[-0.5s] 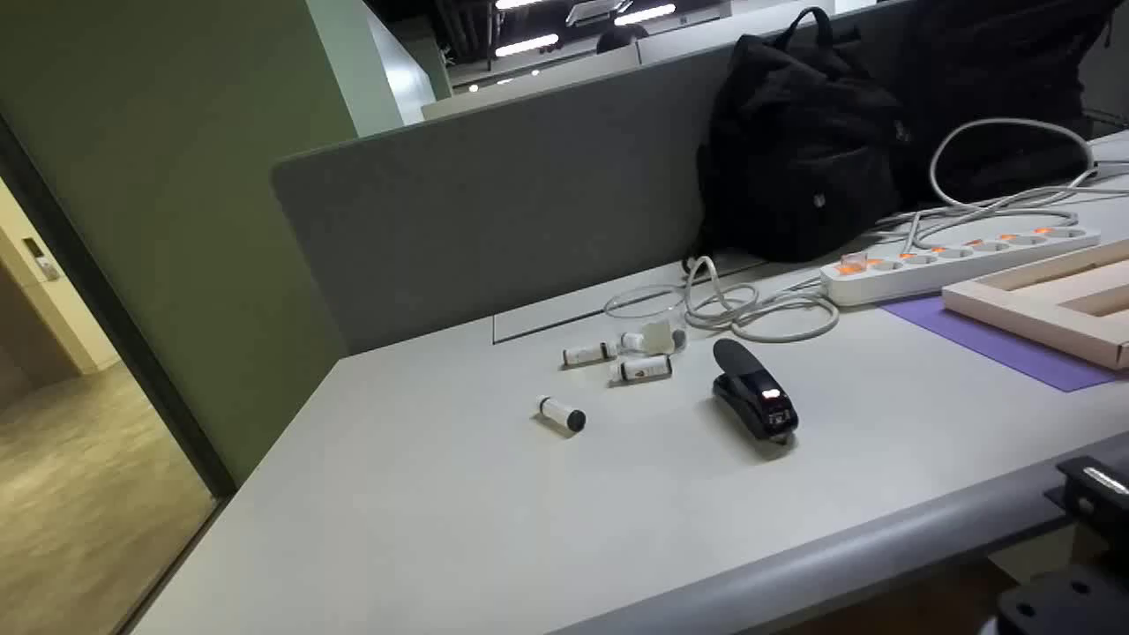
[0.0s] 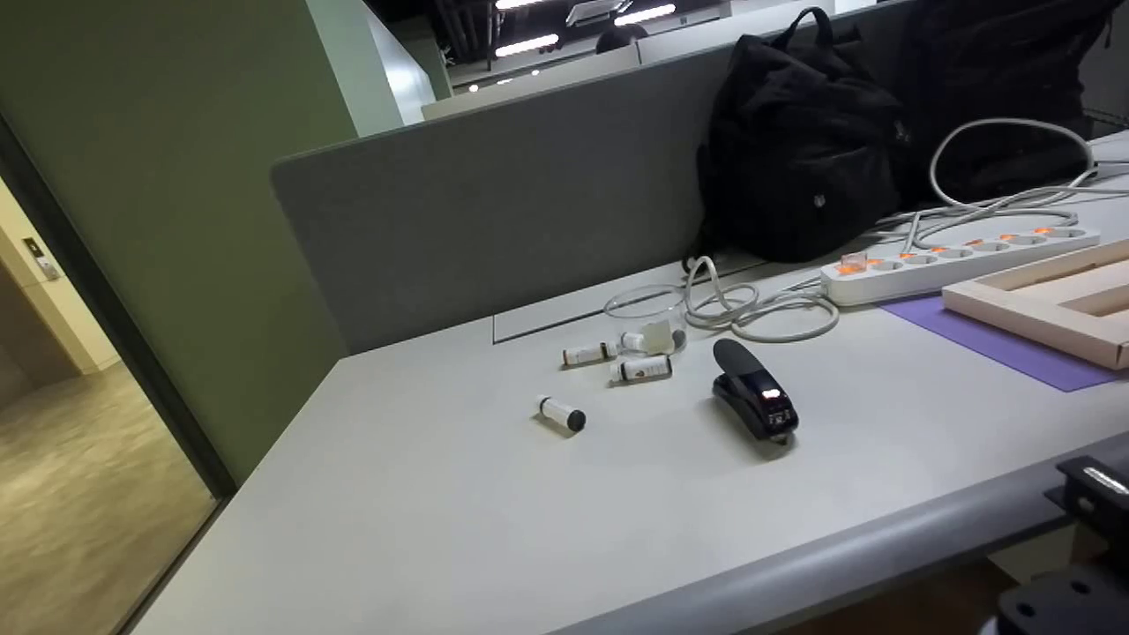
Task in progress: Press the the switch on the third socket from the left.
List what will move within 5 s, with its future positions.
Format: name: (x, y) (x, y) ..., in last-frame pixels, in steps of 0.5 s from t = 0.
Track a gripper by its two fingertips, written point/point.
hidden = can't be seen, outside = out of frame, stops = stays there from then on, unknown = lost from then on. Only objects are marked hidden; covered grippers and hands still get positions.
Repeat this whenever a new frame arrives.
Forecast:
gripper: outside outside (1025, 109)/(995, 119) (973, 190)/(973, 190) (946, 220)/(946, 220) (926, 233)/(926, 233) (935, 242)/(935, 242) (930, 244)/(929, 244) (922, 251)/(921, 251) (922, 251)/(922, 251) (929, 238)/(928, 238)

